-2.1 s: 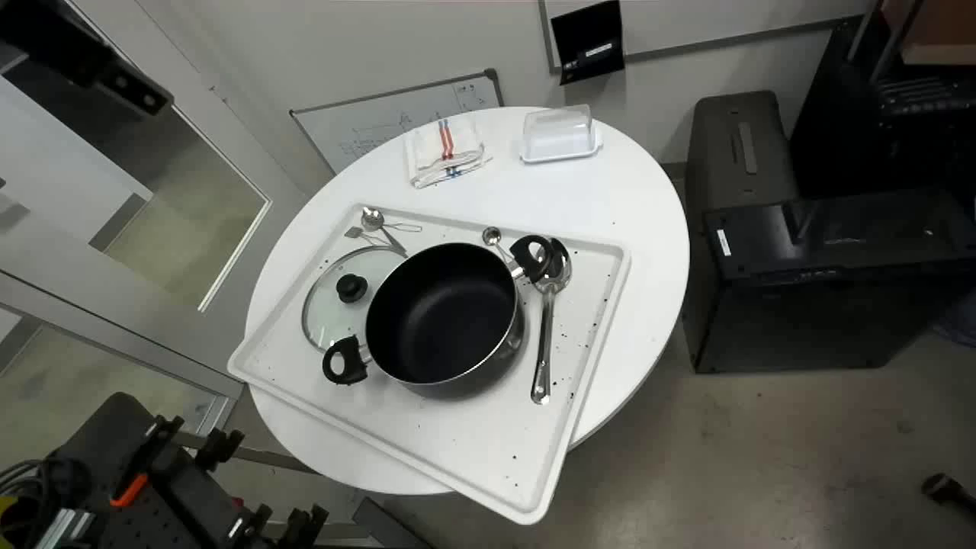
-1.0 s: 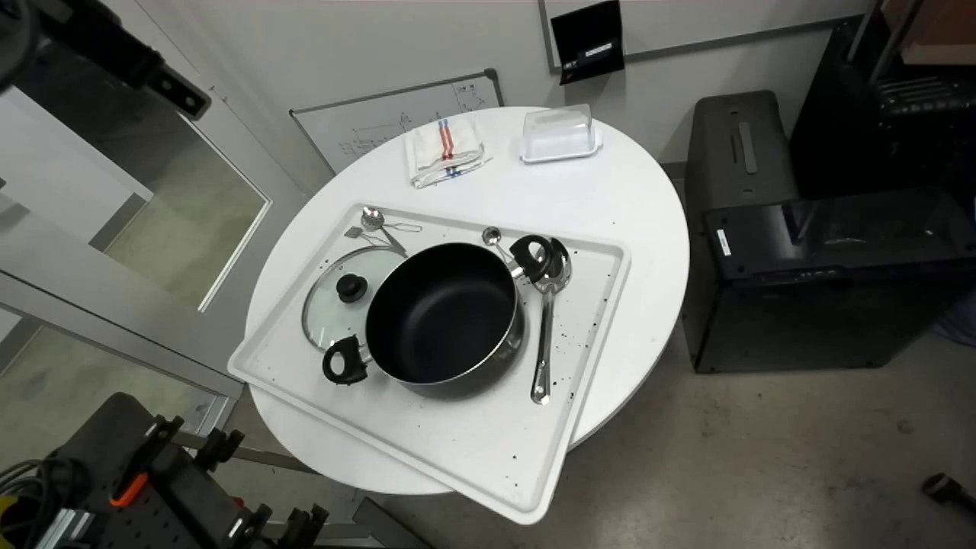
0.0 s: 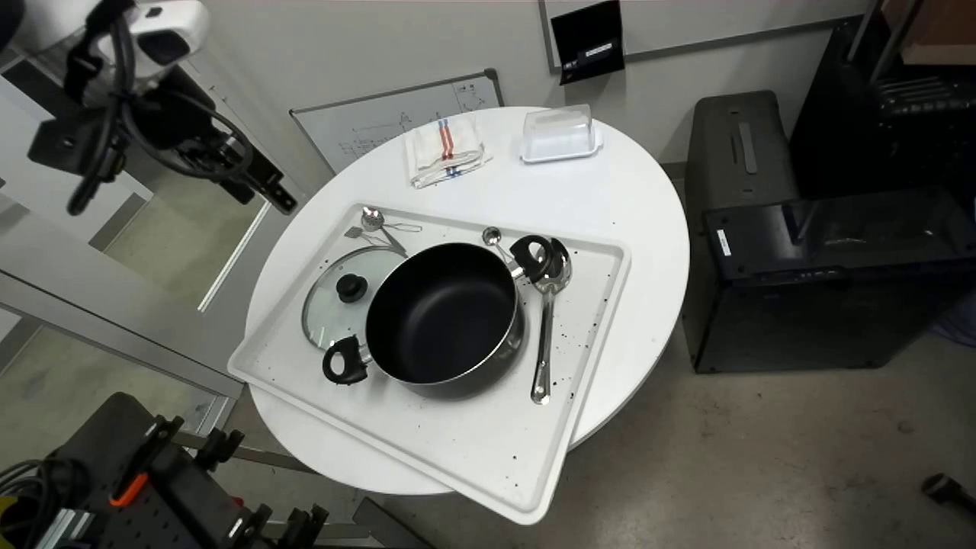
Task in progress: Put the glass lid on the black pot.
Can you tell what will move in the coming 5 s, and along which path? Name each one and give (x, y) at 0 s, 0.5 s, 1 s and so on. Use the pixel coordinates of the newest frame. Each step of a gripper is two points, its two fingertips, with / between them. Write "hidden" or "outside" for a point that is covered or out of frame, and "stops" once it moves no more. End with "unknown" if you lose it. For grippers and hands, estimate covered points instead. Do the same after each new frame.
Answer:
glass lid with black knob: (358, 300) (358, 300) (358, 300) (358, 300) (358, 300) (358, 300) (359, 299) (356, 296) (340, 289) (320, 281) (316, 271)
gripper: (294, 209)/(254, 200) (329, 232)/(294, 230) (346, 259)/(313, 260) (358, 277)/(326, 278) (365, 285)/(335, 284) (366, 287)/(338, 286) (362, 287)/(346, 286) (359, 284)/(342, 283) (339, 275)/(321, 275) (319, 265)/(300, 266) (311, 254)/(292, 256)

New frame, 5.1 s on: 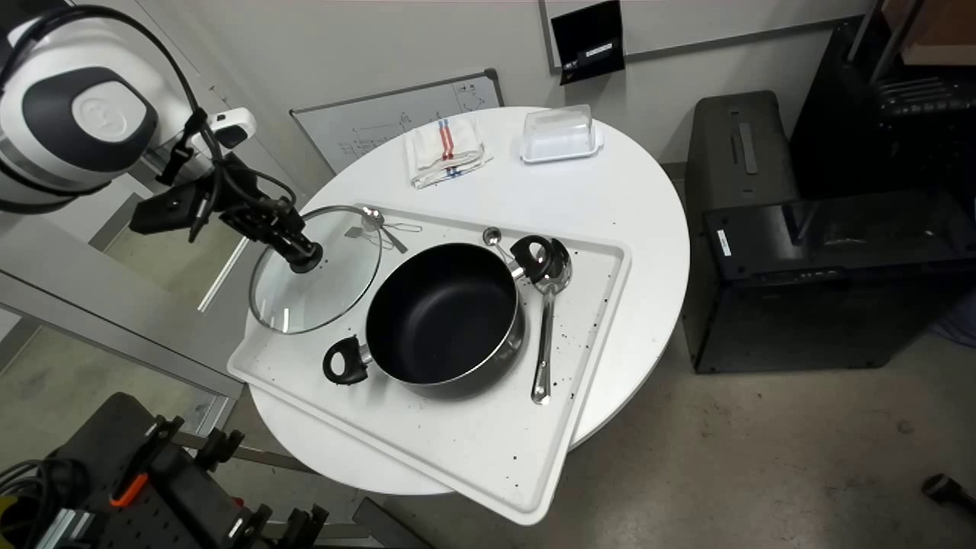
glass lid with black knob: (316, 270) (346, 276) (381, 288) (404, 291) (423, 293) (434, 299) (436, 308) stops
gripper: (312, 253)/(293, 255) (341, 259)/(323, 258) (375, 272)/(357, 267) (402, 277)/(384, 269) (419, 279)/(402, 268) (431, 287)/(415, 276) (434, 296)/(418, 284) stops

